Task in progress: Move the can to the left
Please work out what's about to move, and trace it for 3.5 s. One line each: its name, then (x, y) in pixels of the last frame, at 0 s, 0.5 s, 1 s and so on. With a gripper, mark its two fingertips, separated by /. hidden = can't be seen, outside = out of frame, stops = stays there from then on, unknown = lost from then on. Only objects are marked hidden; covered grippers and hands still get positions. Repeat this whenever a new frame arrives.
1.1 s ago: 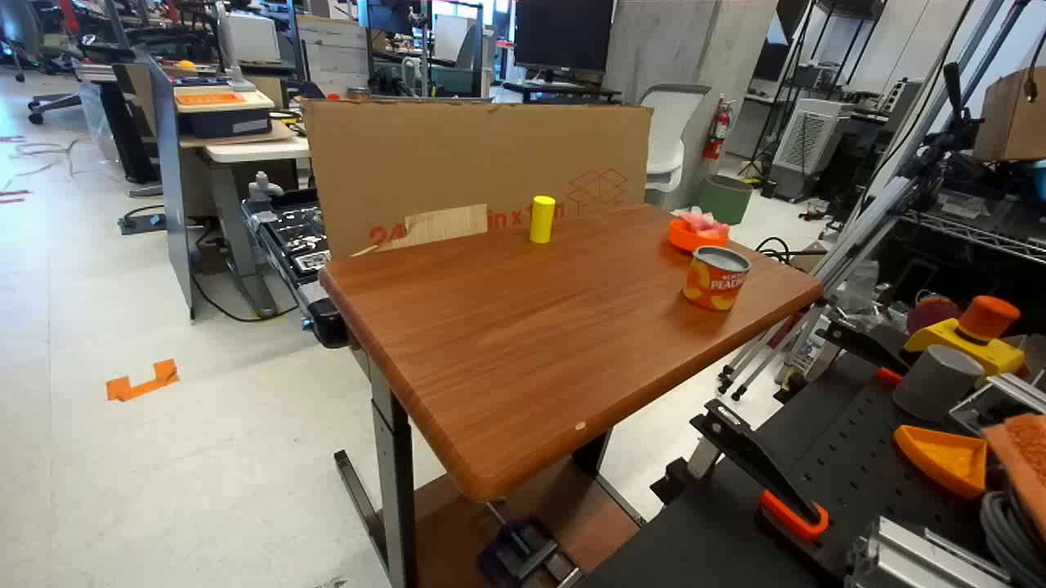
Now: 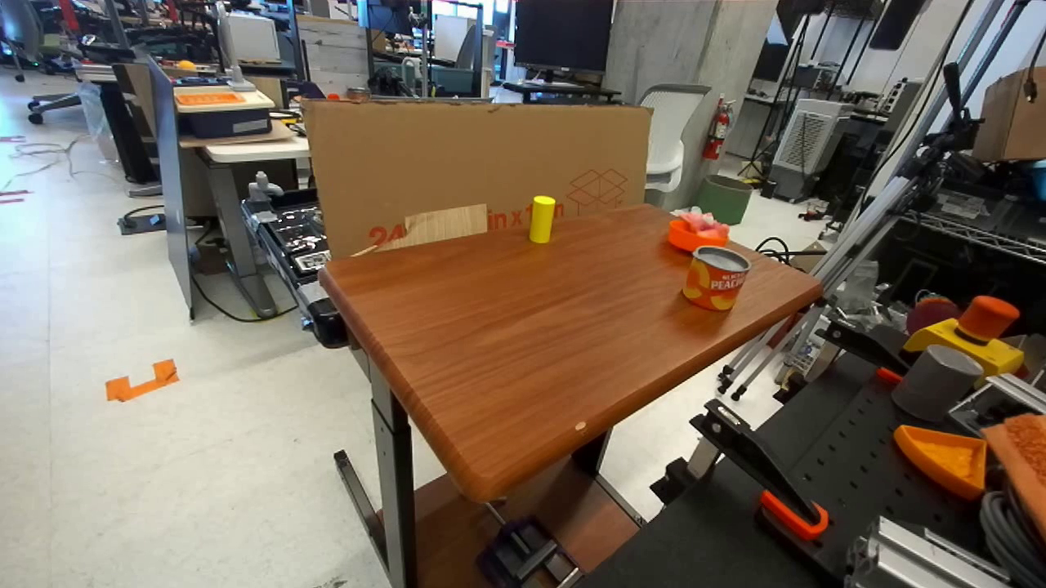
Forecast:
orange peach can: (716, 278) (716, 278) (716, 278) (716, 278) (705, 280) (659, 289) (600, 299) (587, 301)
gripper: (884, 46)/(813, 15) (875, 133)/(808, 139) (880, 178)/(816, 201) (855, 222)/(795, 251) (826, 254)/(771, 288) (785, 274)/(731, 313) (729, 286)/(673, 331) (760, 266)/(707, 312)

